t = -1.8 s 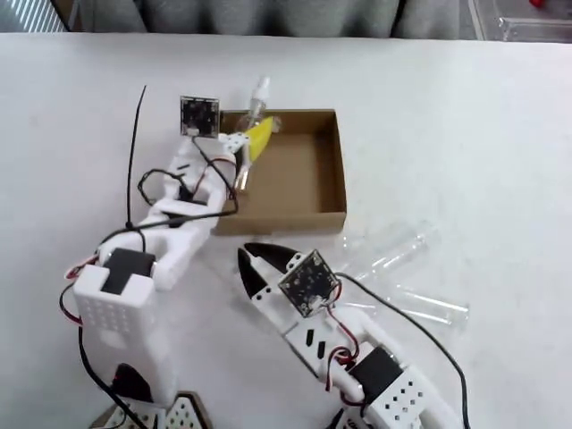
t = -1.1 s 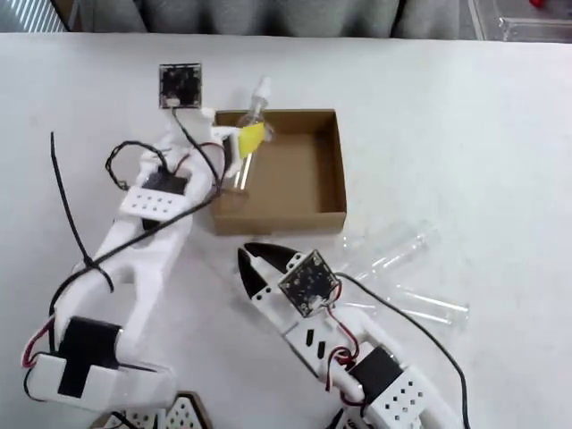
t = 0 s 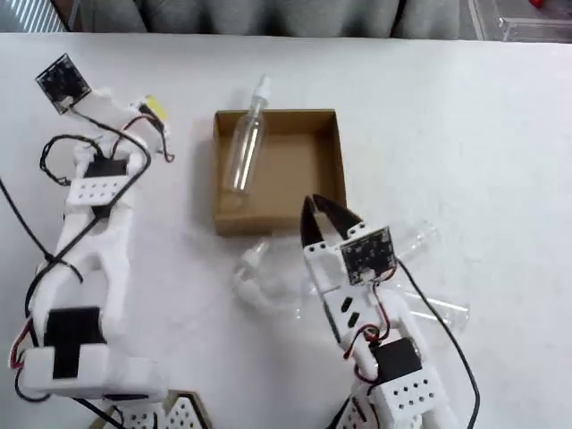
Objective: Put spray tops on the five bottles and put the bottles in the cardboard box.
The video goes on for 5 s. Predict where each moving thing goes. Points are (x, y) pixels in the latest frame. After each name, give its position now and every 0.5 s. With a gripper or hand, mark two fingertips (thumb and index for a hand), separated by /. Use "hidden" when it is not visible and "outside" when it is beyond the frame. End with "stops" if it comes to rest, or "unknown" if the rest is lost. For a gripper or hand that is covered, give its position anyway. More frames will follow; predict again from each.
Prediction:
clear bottle with spray top: (248, 137) (248, 137) (248, 137) (248, 137) (248, 137) (251, 136) (250, 126) (250, 116) (247, 104) (230, 89) (192, 95)
left gripper: (143, 103)/(153, 97) (193, 110)/(223, 110) (220, 113)/(256, 116) (231, 118)/(268, 124) (231, 125)/(283, 135) (234, 131)/(282, 139) (237, 125)/(279, 131) (240, 119)/(275, 124) (235, 113)/(271, 118) (214, 102)/(257, 104) (182, 106)/(232, 107)

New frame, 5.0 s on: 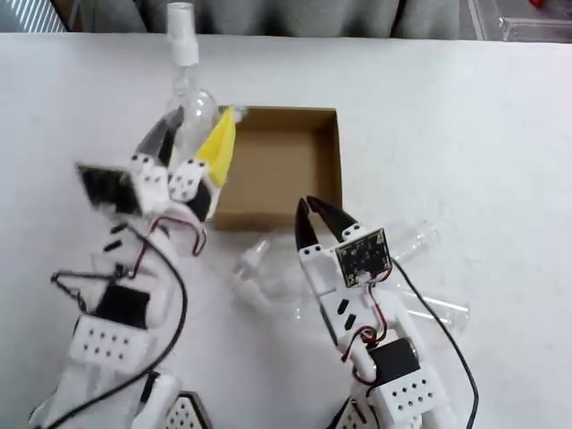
clear bottle with spray top: (192, 95) (195, 109) (197, 124) (199, 139) (204, 162) (209, 186) (221, 207) (235, 218) (232, 217) (227, 221) (228, 225)
left gripper: (182, 106)/(232, 107) (185, 117)/(234, 116) (188, 127)/(236, 126) (191, 138)/(238, 135) (196, 158)/(244, 159) (201, 179)/(251, 183) (213, 199)/(262, 209) (226, 211)/(277, 224) (225, 213)/(276, 223) (219, 217)/(273, 226) (217, 218)/(274, 230)
right gripper: (301, 198)/(307, 197) (286, 220)/(292, 217) (270, 242)/(276, 237) (255, 264)/(261, 257) (237, 273)/(255, 246) (219, 282)/(249, 235) (219, 301)/(251, 240) (227, 310)/(261, 243) (227, 310)/(261, 243) (222, 307)/(259, 241) (221, 299)/(261, 241)

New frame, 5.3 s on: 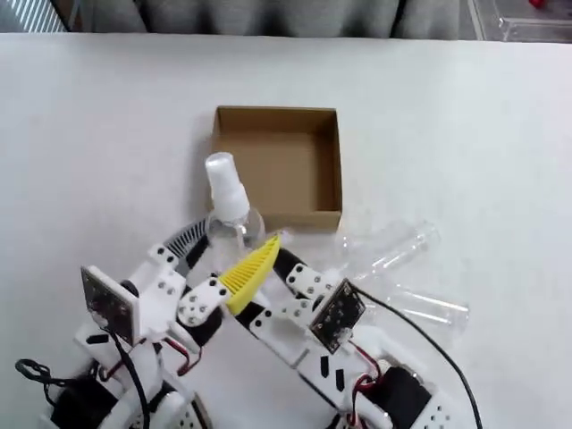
clear bottle with spray top: (236, 228) (239, 222) (243, 217) (249, 211) (255, 206) (247, 201) (244, 196) (246, 196) stops
left gripper: (221, 217)/(280, 235) (222, 216)/(298, 256) (220, 210)/(305, 262) (214, 197)/(296, 248) (211, 186)/(294, 235) (215, 181)/(271, 210) (220, 185)/(282, 222) (222, 185)/(299, 233) (221, 179)/(297, 221) (221, 173)/(295, 210) (223, 176)/(285, 199)
right gripper: (223, 290)/(265, 243) (222, 275)/(265, 236) (223, 263)/(267, 230) (228, 254)/(274, 224) (232, 246)/(281, 219) (230, 252)/(278, 219) (229, 247)/(276, 215) (228, 239)/(277, 212) stops

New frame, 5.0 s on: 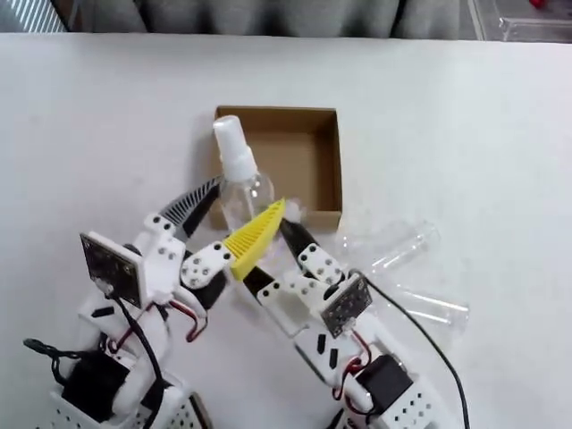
clear bottle with spray top: (246, 191) (246, 188) (246, 172) (223, 128) (239, 123) (238, 127) (237, 132) (235, 129) (231, 115) (228, 102) (226, 99)
left gripper: (223, 176)/(285, 199) (224, 174)/(282, 193) (222, 160)/(279, 176) (198, 118)/(254, 126) (216, 114)/(268, 119) (214, 118)/(268, 125) (211, 123)/(267, 131) (209, 121)/(264, 129) (208, 109)/(257, 113) (206, 97)/(249, 97) (206, 95)/(247, 94)
right gripper: (227, 240)/(276, 214) (229, 241)/(279, 213) (235, 240)/(284, 207) (238, 235)/(276, 204) (242, 228)/(249, 221) (247, 225)/(254, 219) (252, 223)/(258, 217) (257, 220)/(264, 215) (264, 217)/(271, 213) (270, 214)/(277, 211) (272, 214)/(279, 210)

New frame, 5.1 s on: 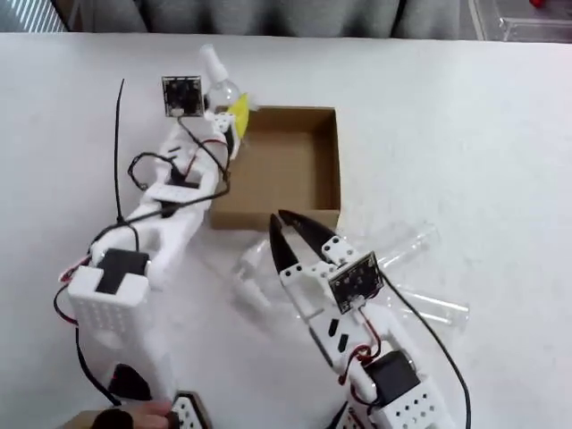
left gripper: (206, 94)/(246, 93) (204, 90)/(245, 88) (207, 89)/(246, 90) (206, 93)/(247, 95) (203, 95)/(245, 98) (203, 104)/(259, 112) (193, 121)/(254, 129) (180, 139)/(243, 146) (167, 157)/(233, 163) (145, 189)/(212, 188) (142, 230)/(210, 230)
right gripper: (272, 214)/(279, 210) (272, 214)/(279, 210) (272, 214)/(279, 210) (272, 214)/(279, 210) (272, 214)/(279, 210) (272, 214)/(279, 210) (272, 214)/(279, 210) (272, 214)/(279, 210) (272, 214)/(279, 210) (274, 212)/(280, 209) (286, 207)/(293, 203)
human hand: (166, 424)/(170, 407) (174, 424)/(172, 408) (172, 427)/(172, 413) (164, 427)/(168, 417) (164, 427)/(171, 423) outside outside outside outside outside outside

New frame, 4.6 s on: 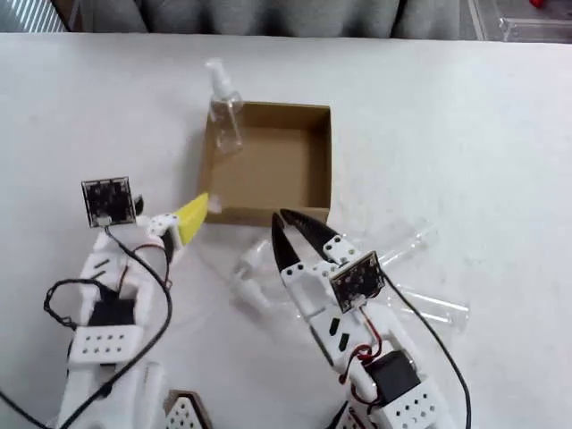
clear bottle without top: (318, 248) (318, 248) (318, 248) (318, 248) (318, 248) (306, 242) (297, 240) (269, 255) (261, 252) stops
white spray top: (252, 258) (252, 258) (252, 258) (252, 258) (252, 258) (248, 258) (244, 257) (224, 267) (217, 268) hidden (216, 268)
white spray top: (249, 291) (249, 291) (249, 291) (249, 291) (249, 291) (249, 291) (249, 291) (234, 306) (230, 309) stops
white spray top: hidden (284, 282) (284, 282) (284, 282) (284, 282) (284, 280) (282, 279) (266, 296) stops
left gripper: (140, 196)/(207, 193) (143, 239)/(211, 239) (152, 250)/(182, 250) (154, 254)/(171, 254) (157, 255)/(168, 256) (158, 256)/(169, 256) (158, 256)/(169, 256) (158, 256)/(169, 256) (157, 252)/(167, 256) (166, 242)/(172, 249) (203, 253)/(206, 272)
right gripper: (274, 212)/(281, 209) (289, 206)/(296, 202) (310, 210)/(317, 208) (356, 202)/(366, 201) (377, 214)/(388, 213) (364, 233)/(375, 231) (346, 230)/(356, 228) (312, 244)/(322, 240) (313, 231)/(323, 227) (372, 247)/(382, 244) (410, 265)/(418, 263)

